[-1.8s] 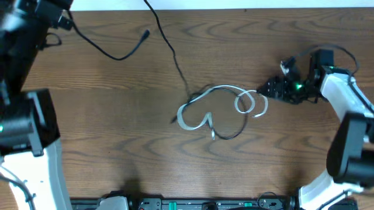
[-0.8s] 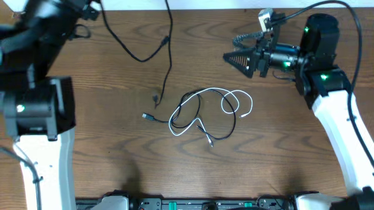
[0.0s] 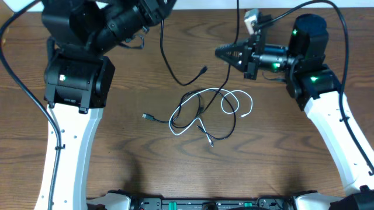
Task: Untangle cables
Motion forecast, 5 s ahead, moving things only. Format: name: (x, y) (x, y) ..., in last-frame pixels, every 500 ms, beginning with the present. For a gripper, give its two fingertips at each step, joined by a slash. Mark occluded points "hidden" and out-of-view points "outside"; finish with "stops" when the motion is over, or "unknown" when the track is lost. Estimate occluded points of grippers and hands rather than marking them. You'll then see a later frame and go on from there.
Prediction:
black cable: (202, 42) (288, 50) (341, 47) (350, 37) (354, 38) (355, 42) stops
black USB cable: (199, 114) (199, 114) (199, 114) (199, 114) (199, 114) (199, 114) (199, 114) (206, 101) (218, 73) (223, 50) (224, 42)
white USB cable: (213, 110) (213, 110) (213, 110) (213, 110) (213, 110) (213, 110) (213, 110) (219, 104) (220, 80) (217, 58) (222, 61)
robot's left gripper: outside (168, 16)/(178, 15) (165, 23)/(177, 22) (167, 25)/(179, 24) (169, 26)/(180, 25) (196, 63)/(207, 64) (198, 99)/(209, 100) (203, 107)/(203, 107) (224, 44)/(225, 44) (228, 16)/(229, 16) (221, 6)/(222, 6)
robot's right gripper: (218, 52)/(218, 52) (291, 12)/(291, 12) outside outside (350, 34)/outside (313, 41)/(336, 55) (305, 46)/(328, 57) (304, 47)/(325, 58) (286, 33)/(297, 34) (247, 42)/(263, 37) (216, 25)/(236, 31)

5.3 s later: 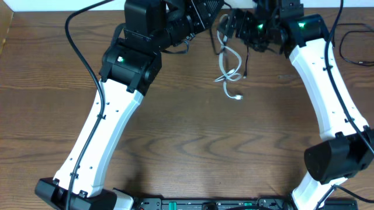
black USB cable: (229, 38) (251, 56) (260, 71) (252, 85) (249, 89) (250, 89) (250, 88) (243, 80) (230, 66) (218, 49) (212, 44)
white USB cable: (228, 65) (239, 72) (245, 81) (247, 91) (249, 94) (250, 94) (250, 94) (247, 92) (237, 92) (217, 93) (210, 84)
robot's left gripper: outside outside (190, 29)/(190, 29) (203, 44)/(204, 44) (220, 75)/(226, 75) (234, 94)/(243, 94) (236, 97)/(244, 96) (237, 97)/(238, 97) (235, 47)/(236, 47) (217, 29)/(218, 29) (202, 18)/(202, 17)
robot's right gripper: (221, 30)/(242, 40) (245, 51)/(272, 59) (243, 59)/(258, 60) (268, 82)/(291, 83) (270, 74)/(291, 78) (277, 71)/(298, 78) (276, 72)/(298, 78) (276, 72)/(298, 79) (256, 61)/(271, 63) (232, 65)/(246, 61) (224, 69)/(238, 58)

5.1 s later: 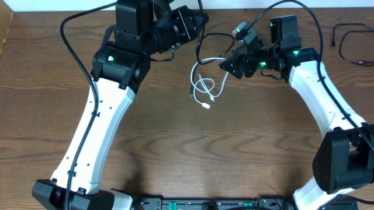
black USB cable: (210, 42) (189, 44) (156, 52) (149, 52) (182, 57) (202, 57) (214, 60) (216, 61) (214, 61) (207, 63) (213, 66)
white USB cable: (208, 82) (238, 79) (286, 74) (332, 83) (354, 72) (361, 89) stops
robot's left gripper: (206, 17)/(206, 16) (171, 7)/(172, 6) (127, 23)/(127, 22) (121, 27)/(122, 26) (168, 36)/(169, 36) (199, 41)/(200, 41) (214, 32)/(215, 32) (212, 33)/(213, 33) (212, 33)/(213, 33) (204, 37)/(205, 36) (195, 53)/(211, 50)
robot's right gripper: (221, 65)/(231, 54) (254, 58)/(254, 58) (326, 82)/(326, 82) (345, 79)/(345, 79) outside (353, 35)/outside (259, 53)/(271, 42) (233, 63)/(238, 50) (227, 61)/(227, 61) (224, 60)/(224, 60) (225, 56)/(225, 56)

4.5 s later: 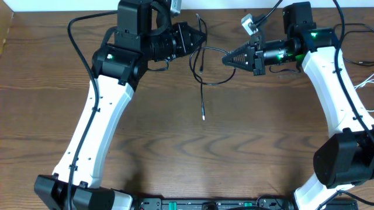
black USB cable: (207, 63) (213, 66) (217, 68) (218, 68) (220, 69) (218, 68) (223, 58) (232, 49) (234, 41) (234, 42) (251, 46)
robot's left gripper: (204, 37)/(205, 36) (195, 53)/(211, 50) (196, 63)/(205, 63) (200, 65)/(204, 65) (209, 68)/(216, 67) (215, 72)/(216, 72) (219, 53)/(220, 53) (242, 37)/(242, 37) (240, 18)/(240, 18) (229, 24)/(230, 24) (222, 42)/(227, 39)
robot's right gripper: (224, 60)/(224, 60) (225, 56)/(225, 56) (227, 53)/(227, 53) (226, 53)/(226, 53) (227, 53)/(227, 53) (227, 53)/(227, 53) (245, 63)/(245, 63) (235, 67)/(237, 67) (229, 63)/(238, 62) (250, 49)/(262, 45) (258, 46)/(258, 46)

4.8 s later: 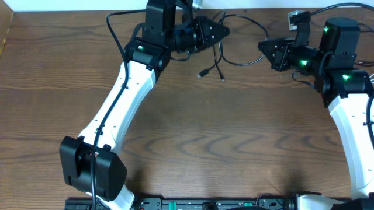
black USB cable: (231, 44) (281, 50) (328, 62) (364, 102) (355, 91) stops
robot's left gripper: (226, 33)/(228, 32) (202, 60)/(210, 59) (176, 59)/(185, 59) (177, 58)/(185, 59) (175, 54)/(189, 55) (166, 57)/(196, 59) stops
robot's right gripper: (259, 45)/(259, 45) (261, 53)/(261, 53) outside outside outside (344, 64)/outside (339, 103)/outside (321, 118)/(368, 120) (296, 111)/(338, 105) (275, 116)/(310, 109) (270, 120)/(302, 115)

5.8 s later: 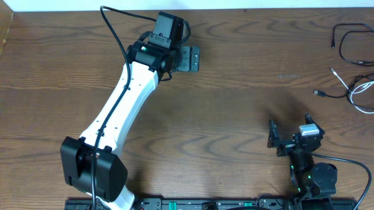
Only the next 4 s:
robot's left gripper: (167, 57)/(196, 59) (165, 56)/(194, 58) (136, 50)/(170, 50) (94, 89)/(126, 82) (99, 114)/(130, 110) (101, 121)/(132, 117) stops

